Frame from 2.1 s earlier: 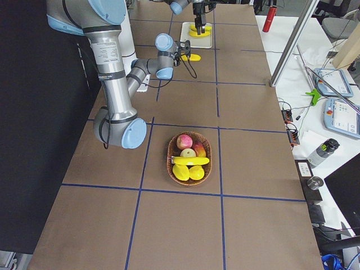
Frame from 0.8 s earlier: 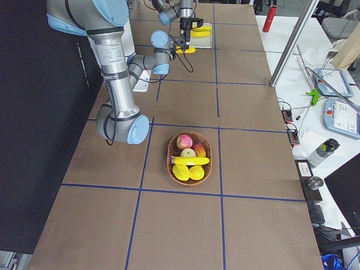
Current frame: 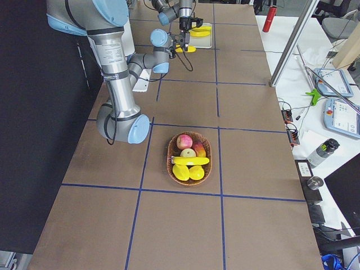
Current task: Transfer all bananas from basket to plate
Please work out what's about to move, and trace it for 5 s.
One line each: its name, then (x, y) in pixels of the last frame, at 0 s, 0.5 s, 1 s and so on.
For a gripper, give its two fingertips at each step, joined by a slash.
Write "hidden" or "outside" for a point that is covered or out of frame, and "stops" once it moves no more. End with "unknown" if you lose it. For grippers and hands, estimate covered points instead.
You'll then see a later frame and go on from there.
yellow banana: (186, 49) (191, 45) (197, 40) (202, 35) (201, 35) stops
robot's left gripper: (186, 52)/(187, 51) (193, 50)/(194, 50) (207, 47)/(209, 47) (207, 35)/(208, 37) (203, 32)/(204, 35) (202, 33)/(204, 36) (203, 29)/(206, 35) (202, 24)/(205, 29) (201, 26)/(204, 31) stops
robot's right gripper: (174, 44)/(175, 52) (173, 40)/(175, 55) (174, 43)/(176, 58) (176, 47)/(178, 61) (177, 49)/(178, 63) (178, 50)/(179, 64) (187, 65)/(187, 80) (186, 103)/(188, 118) (180, 130)/(182, 146) (180, 147)/(180, 164) (182, 153)/(182, 169)

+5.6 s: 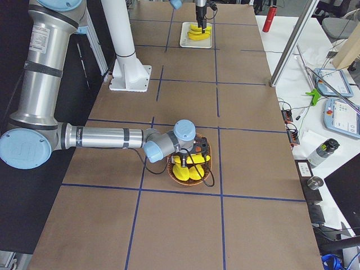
yellow banana: (192, 159) (198, 139) (203, 114) (207, 83) (201, 64) (195, 57) (193, 55) stops
robot's left gripper: (200, 28)/(204, 33) (200, 28)/(203, 33) (200, 28)/(203, 33) (201, 33)/(204, 36) (200, 39)/(205, 38) (201, 44)/(207, 42) (198, 50)/(204, 49) (195, 54)/(200, 53) (194, 57)/(199, 56) (196, 57)/(197, 57) (197, 57)/(199, 56)
robot's right gripper: (183, 156)/(183, 163) (187, 144)/(187, 151) (195, 114)/(196, 121) (199, 79)/(200, 86) (192, 62)/(192, 68) (184, 56)/(184, 62) (183, 55)/(183, 61) (183, 54)/(183, 60) (183, 54)/(183, 60) (183, 54)/(183, 60) (182, 46)/(182, 60)

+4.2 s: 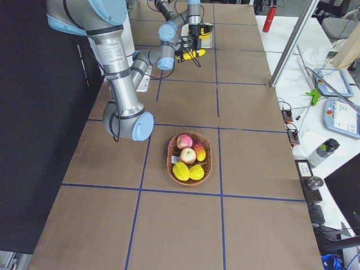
yellow banana: (193, 55) (194, 54) (195, 53) (202, 44) (205, 39) (203, 38) (200, 38) stops
robot's left gripper: (195, 58)/(198, 57) (196, 57)/(198, 56) (200, 56)/(202, 56) (206, 52)/(208, 53) (208, 37)/(210, 39) (205, 34)/(207, 37) (204, 36)/(205, 38) (202, 38)/(203, 40) (201, 34)/(204, 39) (207, 23)/(209, 29) (211, 3)/(211, 9)
robot's right gripper: (183, 54)/(183, 60) (182, 51)/(183, 59) (182, 45)/(182, 59) (182, 44)/(182, 58) (182, 46)/(183, 60) (183, 47)/(184, 62) (191, 60)/(191, 75) (196, 93)/(199, 107) (201, 110)/(205, 123) (206, 134)/(214, 149) (205, 153)/(212, 171)

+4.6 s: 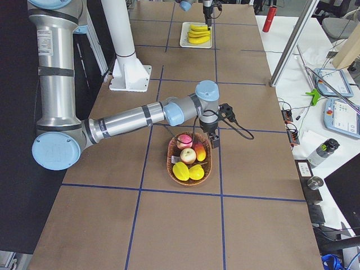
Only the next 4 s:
robot's left gripper: (210, 18)/(211, 24) outside/(210, 5) outside outside stops
robot's right gripper: (207, 141)/(215, 157) (204, 155)/(211, 173) (198, 163)/(203, 182) (196, 165)/(201, 184) (197, 163)/(198, 183) (193, 165)/(194, 185) (191, 169)/(191, 189) stops

